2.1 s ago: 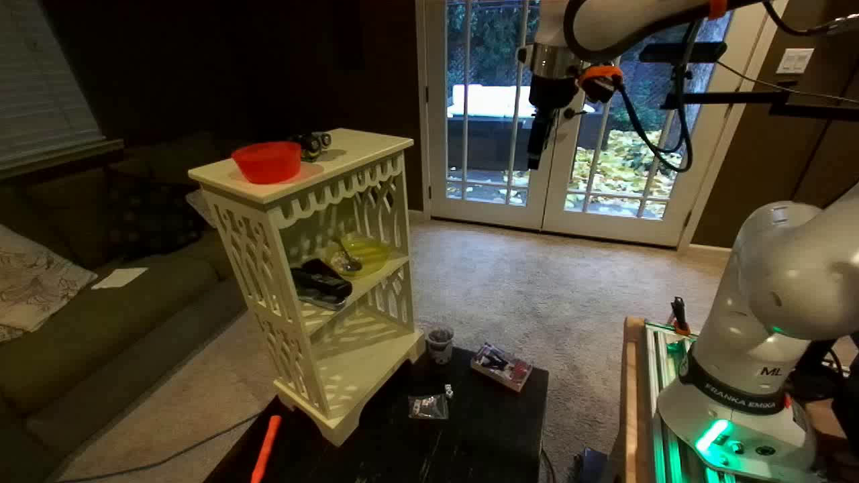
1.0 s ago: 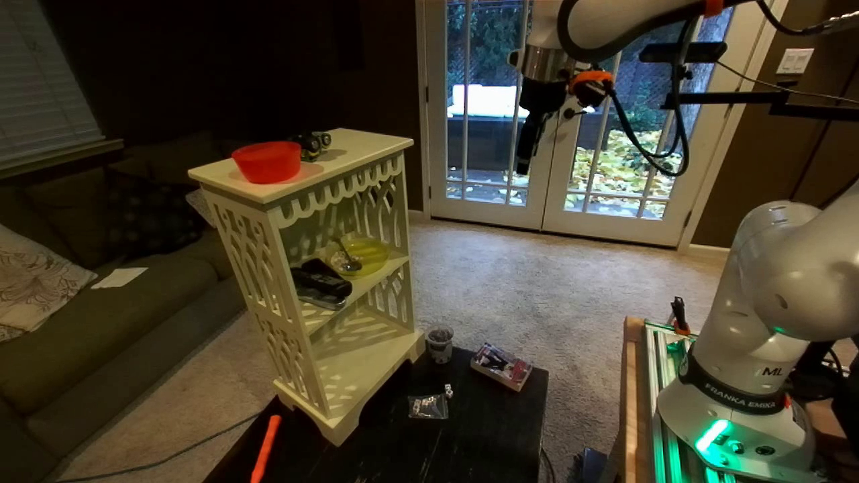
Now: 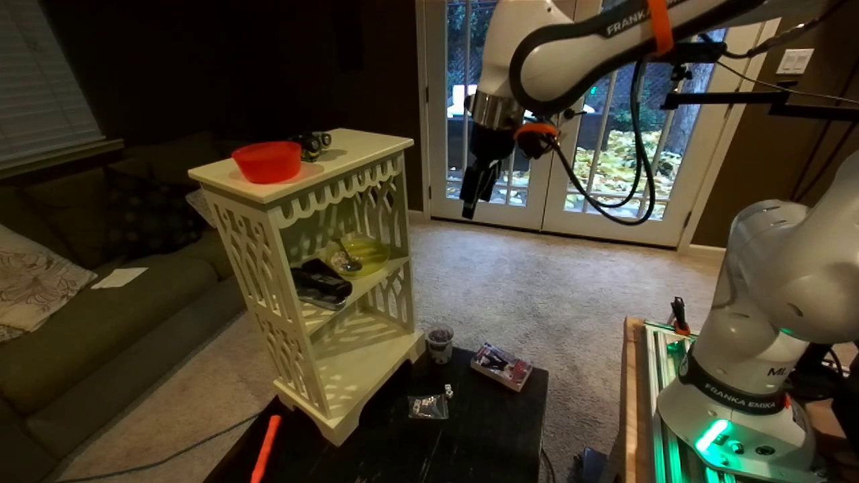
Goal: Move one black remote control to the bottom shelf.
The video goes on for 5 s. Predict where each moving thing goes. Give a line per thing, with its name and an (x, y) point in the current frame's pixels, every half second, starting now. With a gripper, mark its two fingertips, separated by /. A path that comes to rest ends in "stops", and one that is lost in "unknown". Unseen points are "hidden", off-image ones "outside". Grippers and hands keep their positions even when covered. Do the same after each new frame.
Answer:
gripper: (484, 199)/(468, 216) (489, 257)/(474, 274) (467, 263)/(445, 275) (460, 269)/(436, 279) (422, 260)/(393, 267) (402, 277)/(375, 290) (399, 280)/(372, 294) (377, 280)/(347, 292) (381, 283)/(355, 294) (378, 286)/(351, 297) (371, 273)/(345, 284)

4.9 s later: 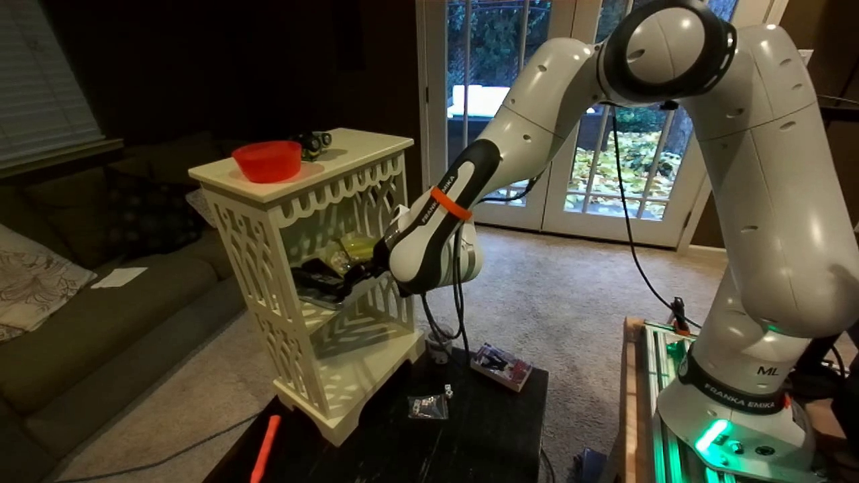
long black remote control: (319, 283) (319, 283) (319, 283) (319, 283) (319, 283) (319, 283) (317, 281) (320, 280) (333, 282) (360, 295) (392, 310)
gripper: (373, 275)/(346, 286) (361, 268)/(337, 281) (356, 268)/(333, 282) (350, 270)/(327, 285) (349, 276)/(328, 293) (348, 277)/(331, 291) (344, 281)/(330, 291) (343, 265)/(329, 272) (365, 278)/(353, 286) (407, 270)/(396, 278) (429, 290)/(417, 298)

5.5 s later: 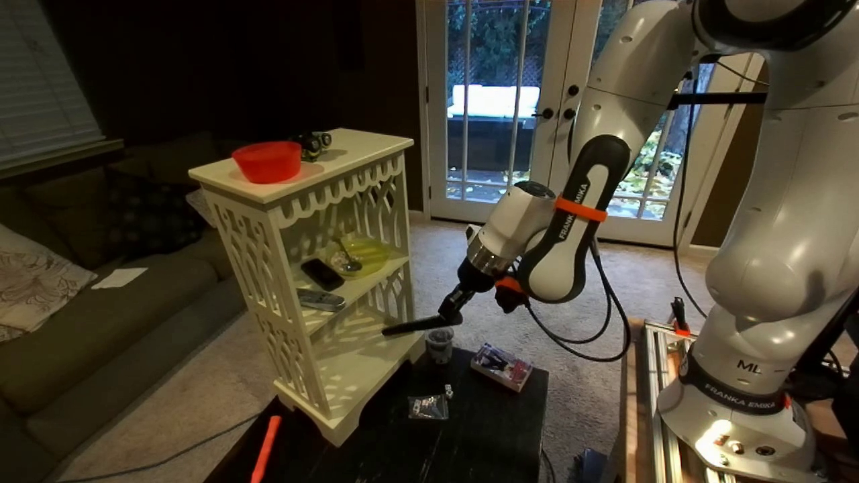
long black remote control: (421, 325) (408, 346) (395, 360) (381, 357) (375, 357) (368, 362) (369, 361) (366, 351) (355, 352) (344, 359) (344, 358)
gripper: (451, 312)/(440, 321) (451, 312)/(438, 321) (415, 354)/(400, 363) (408, 342)/(394, 349) (401, 356)/(387, 365) (395, 363)/(380, 372) (398, 361)/(383, 369) (391, 356)/(377, 366) (383, 351)/(370, 364) (369, 362)/(357, 376) (369, 359)/(358, 374)

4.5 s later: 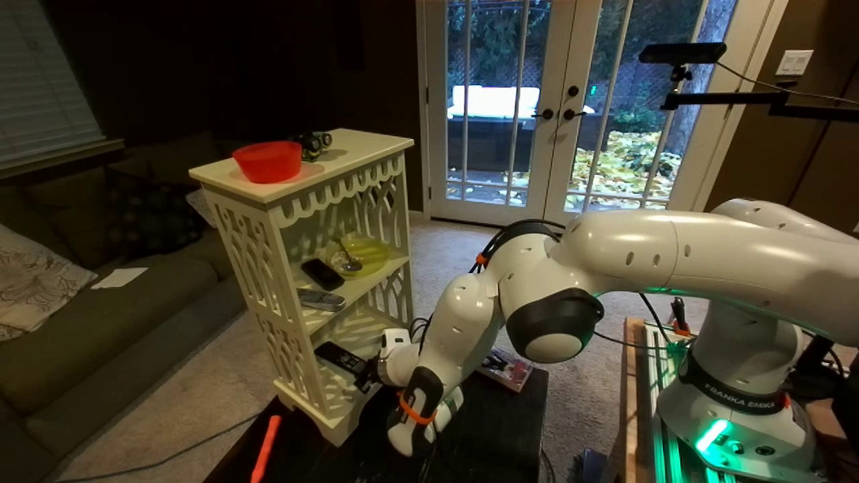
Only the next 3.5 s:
gripper: (369, 362)/(357, 377) (368, 359)/(358, 374) (369, 361)/(359, 377) (370, 366)/(360, 382) (362, 367)/(353, 383) (371, 357)/(353, 382) (371, 375)/(349, 398) (387, 381)/(364, 406)

